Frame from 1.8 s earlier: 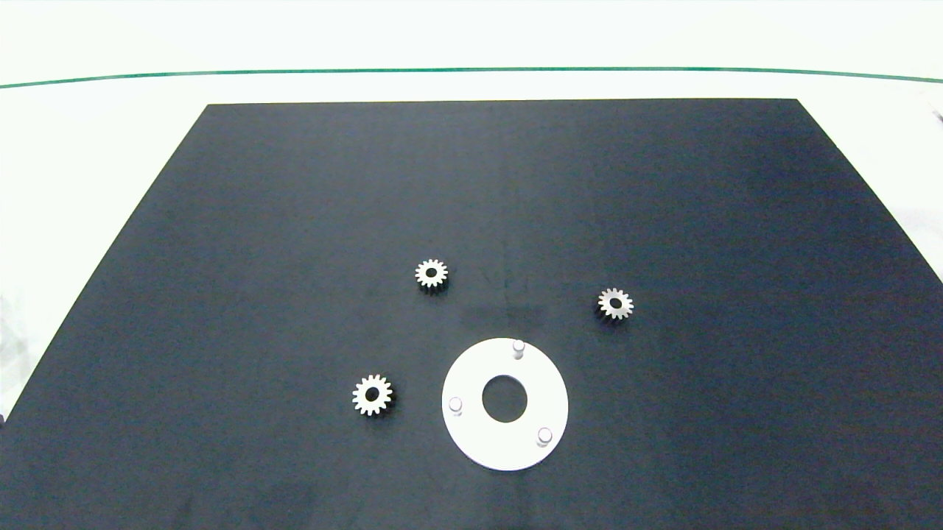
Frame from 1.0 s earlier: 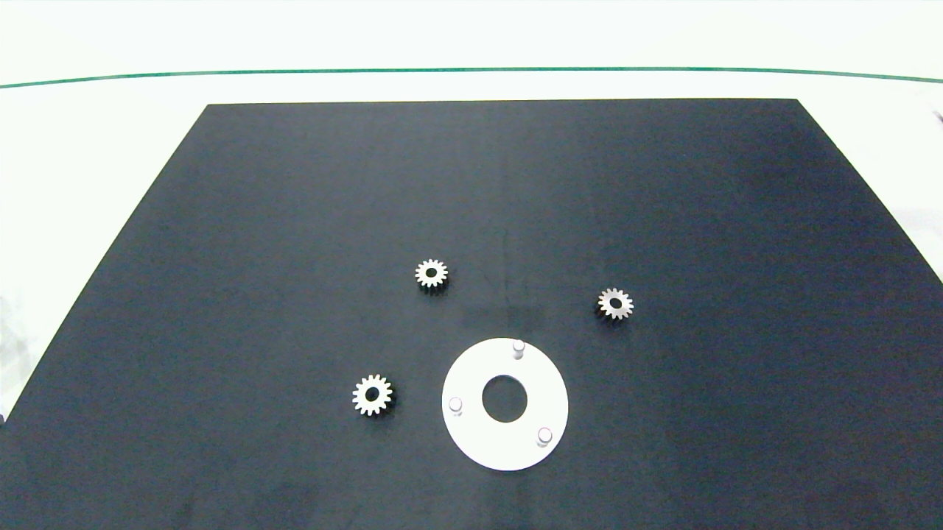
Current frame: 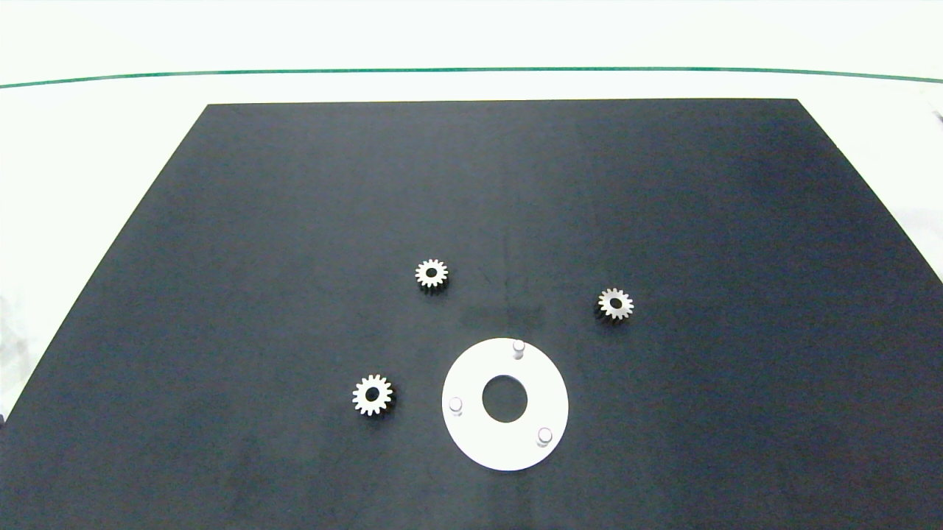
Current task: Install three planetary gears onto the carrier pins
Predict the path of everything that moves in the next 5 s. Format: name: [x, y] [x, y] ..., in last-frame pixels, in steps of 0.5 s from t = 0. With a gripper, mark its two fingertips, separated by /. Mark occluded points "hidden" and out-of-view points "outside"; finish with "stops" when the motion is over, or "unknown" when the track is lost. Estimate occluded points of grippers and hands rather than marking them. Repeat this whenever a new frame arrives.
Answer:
robot's left gripper: outside outside/[67, 332] outside/[123, 339] [6, 321]/[127, 353] outside/[120, 353] outside/[106, 354] outside/[100, 354] outside/[81, 367] outside/[74, 365] stops
robot's right gripper: outside outside [777, 314]/[849, 263] [685, 294]/[737, 243] [621, 313]/[666, 263] [590, 309]/[634, 262] [593, 325]/[635, 278] [597, 321]/[633, 281] [602, 316]/[630, 284] [604, 315]/[625, 290] [602, 312]/[616, 294]

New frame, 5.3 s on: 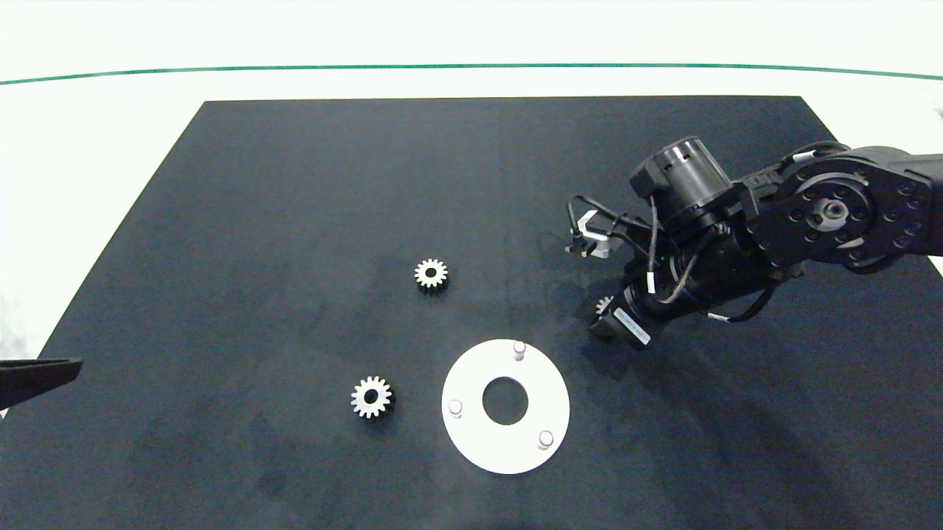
small silver gear: [611, 309] [617, 356] [605, 411] [574, 424] [561, 424] [559, 425] [550, 429] stops
robot's left gripper: outside/[71, 368] outside/[67, 380] outside/[35, 383] outside/[32, 383] outside/[29, 382] outside/[24, 385] outside/[22, 385] outside/[22, 389] stops
robot's right gripper: [601, 318]/[612, 304] [608, 362]/[617, 341] [593, 424]/[600, 396] [563, 433]/[570, 405] [553, 431]/[560, 404] [550, 432]/[557, 405] [541, 439]/[548, 412] [531, 438]/[538, 412] [532, 441]/[539, 415] stops

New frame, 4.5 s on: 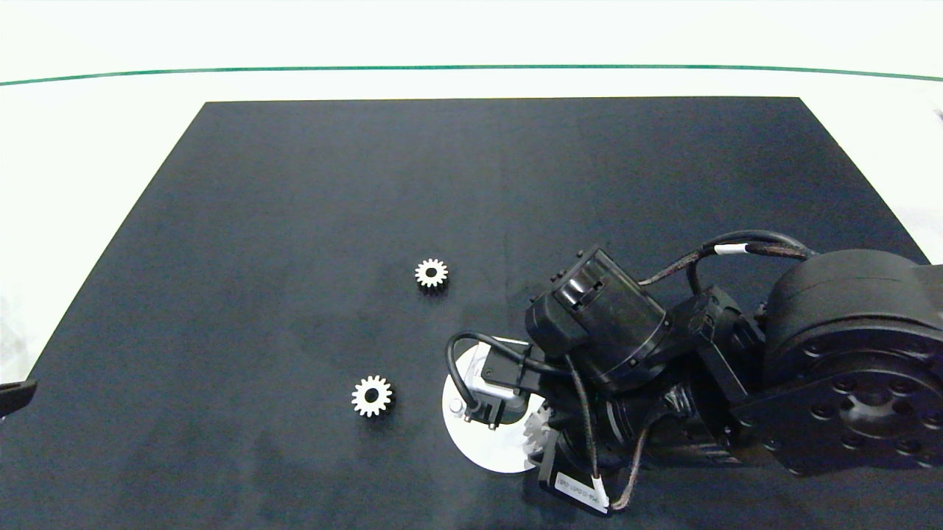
robot's left gripper: outside/[20, 393] outside/[19, 394] outside/[19, 394] outside/[18, 394] outside/[59, 381] [126, 308]/[218, 366] [266, 325]/[343, 396] [308, 355]/[368, 440] [330, 361]/[379, 455] [370, 344]/[413, 435] [373, 343]/[412, 428]
robot's right gripper: [536, 440]/[543, 414] [538, 444]/[545, 418] [529, 484]/[556, 382] [529, 481]/[557, 378] [644, 444]/[683, 340] [829, 400]/[893, 290] [929, 393]/outside [938, 399]/outside [924, 417]/outside [939, 420]/outside outside

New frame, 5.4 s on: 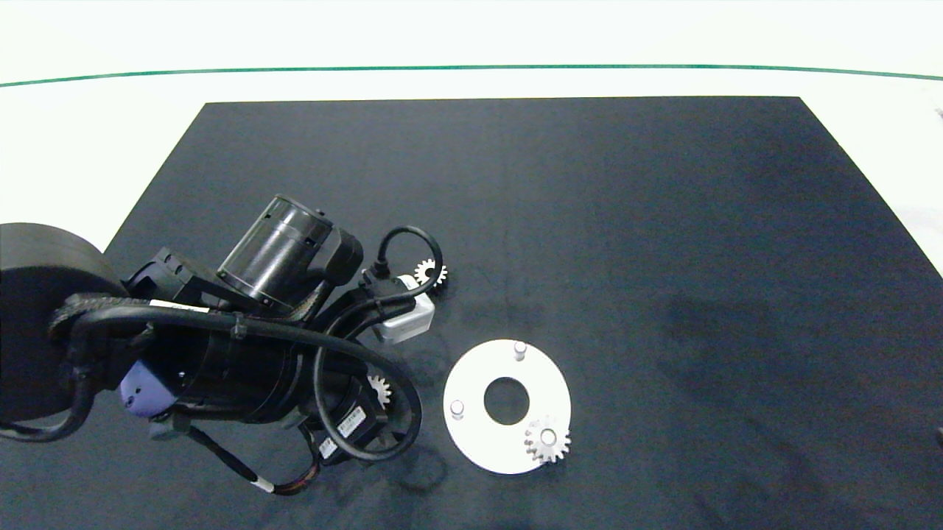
small silver gear: [373, 396] [373, 396] [373, 396] [373, 396] [373, 396] [374, 397] [375, 397] [376, 397] [377, 397] [377, 396] [382, 375]
robot's left gripper: [363, 352]/[406, 436] [365, 354]/[409, 434] [359, 358]/[402, 438] [357, 365]/[398, 445] [359, 370]/[399, 448] [362, 378]/[396, 444] [378, 382]/[405, 436] [383, 383]/[404, 424] [385, 388]/[399, 417] [388, 391]/[397, 408] [396, 369]/[403, 379]
robot's right gripper: outside [939, 428]/outside [934, 438]/outside [936, 448]/outside [933, 452]/outside [934, 452]/outside [928, 457]/outside stops

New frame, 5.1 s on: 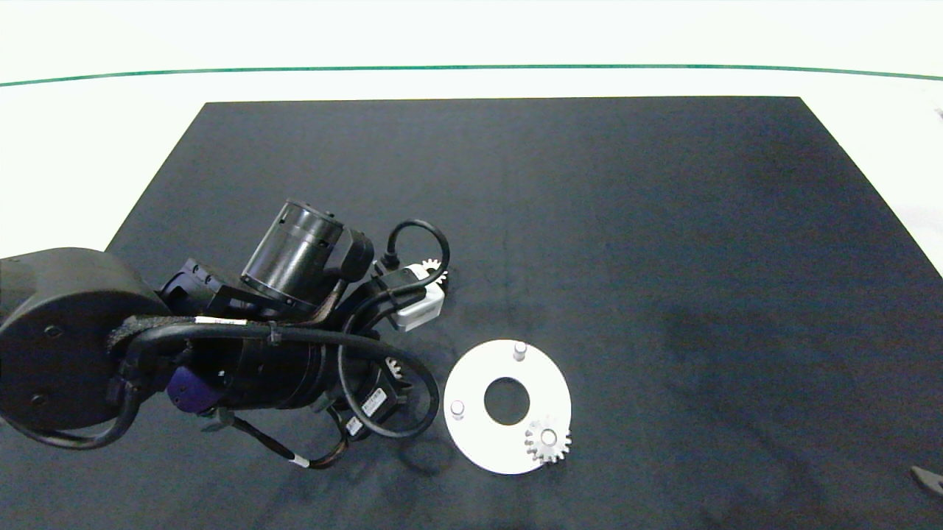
small silver gear: [383, 371] [413, 378] hidden hidden hidden hidden hidden hidden hidden hidden hidden
robot's left gripper: [397, 367]/[403, 378] [418, 373]/[424, 386] [447, 366]/[453, 378] [451, 382]/[457, 394] [463, 396]/[469, 409] [468, 391]/[475, 404] [471, 390]/[477, 403] [474, 390]/[480, 402] [471, 392]/[477, 405] [453, 356]/[500, 445] [452, 351]/[500, 439]
robot's right gripper: [927, 461]/outside outside stops

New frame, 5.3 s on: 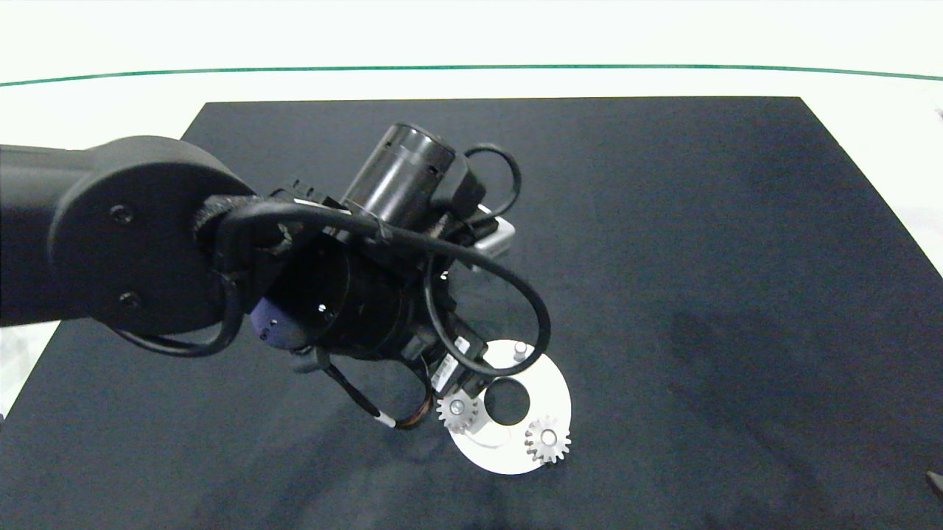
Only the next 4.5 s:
robot's left gripper: [429, 310]/[493, 378] [426, 265]/[502, 302] [427, 255]/[496, 286] [405, 253]/[471, 284] [409, 249]/[472, 283] [411, 257]/[469, 290] [413, 261]/[462, 289] [417, 265]/[455, 287] [422, 270]/[452, 287] [426, 276]/[446, 287]

